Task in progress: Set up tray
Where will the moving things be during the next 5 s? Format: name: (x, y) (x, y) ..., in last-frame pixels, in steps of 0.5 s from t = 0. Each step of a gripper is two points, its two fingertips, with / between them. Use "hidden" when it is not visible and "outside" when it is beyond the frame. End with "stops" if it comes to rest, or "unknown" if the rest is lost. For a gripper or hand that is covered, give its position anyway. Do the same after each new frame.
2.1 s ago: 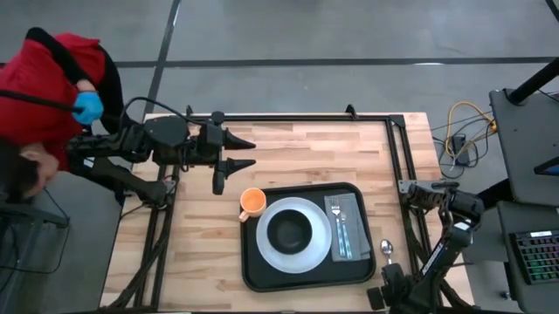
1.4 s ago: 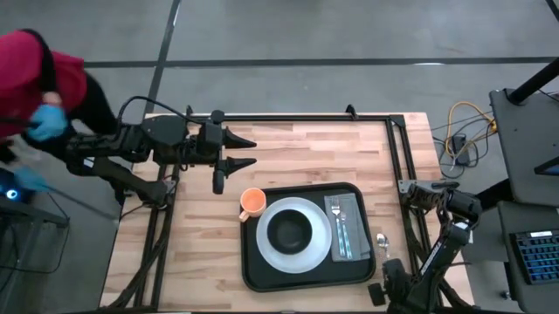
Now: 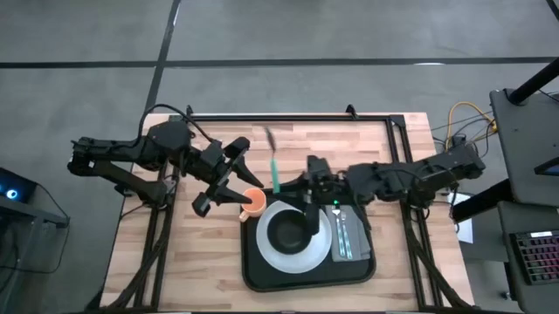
spoon with green handle: (273, 160) (255, 173) (255, 181) (262, 181) (275, 155) (283, 126) (283, 119) (287, 122) (303, 129) (326, 168) (345, 217)
robot's left gripper: (263, 186)/(254, 200) (268, 185)/(259, 198) (268, 206)/(256, 216) (261, 208)/(259, 211) (276, 173)/(275, 175) (276, 138)/(277, 140) (276, 129)/(277, 131) (279, 129)/(280, 131) (280, 129)/(282, 132) (255, 119)/(261, 134) (238, 114)/(243, 130)
robot's right gripper: (275, 194)/(275, 190) (256, 205)/(255, 201) (255, 210)/(254, 205) (255, 206)/(255, 201) (286, 165)/(292, 153) (289, 137)/(298, 129) (285, 123)/(293, 118) (279, 125)/(286, 120) (286, 121)/(287, 120) (334, 167)/(335, 166) (337, 218)/(339, 217)

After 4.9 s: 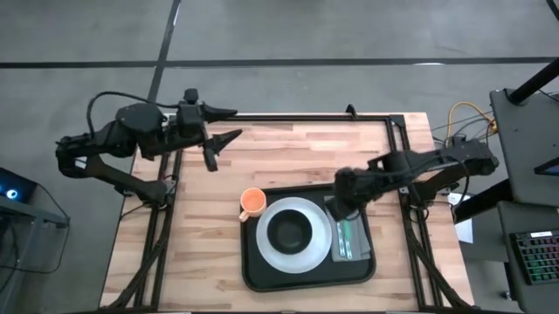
spoon with green handle: (345, 215) (347, 226) (355, 229) (353, 229) stops
robot's left gripper: (239, 113)/(245, 129) (235, 116)/(240, 132) (235, 116)/(240, 132) (235, 115)/(240, 132) (232, 113)/(237, 130) (235, 114)/(239, 131) (228, 119)/(230, 136) (213, 128)/(213, 145) (209, 146)/(207, 159) (207, 177)/(199, 191) (199, 179)/(191, 193)
robot's right gripper: (339, 211)/(340, 211) (343, 227)/(344, 227) (352, 231)/(353, 231) (350, 230)/(351, 229) (348, 228)/(353, 227) (342, 224)/(346, 224) (326, 205)/(326, 205) (351, 182)/(351, 182) (366, 198)/(366, 198) (381, 221)/(381, 221) (379, 221)/(379, 221)

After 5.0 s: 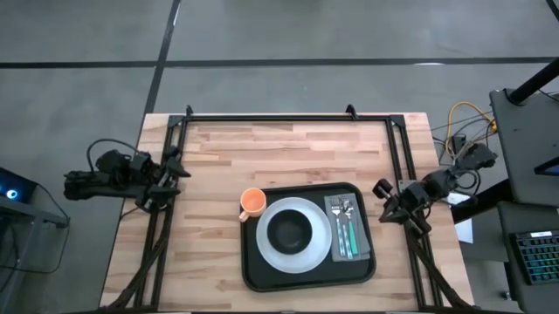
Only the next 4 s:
robot's left gripper: (199, 179)/(191, 193) (206, 185)/(199, 198) (212, 187)/(206, 200) (220, 195)/(216, 206) (221, 195)/(216, 206) (222, 196)/(217, 207) (223, 197)/(219, 208) stops
robot's right gripper: (379, 221)/(379, 221) (376, 223)/(376, 223) (372, 218)/(372, 218) (360, 220)/(360, 220) stops

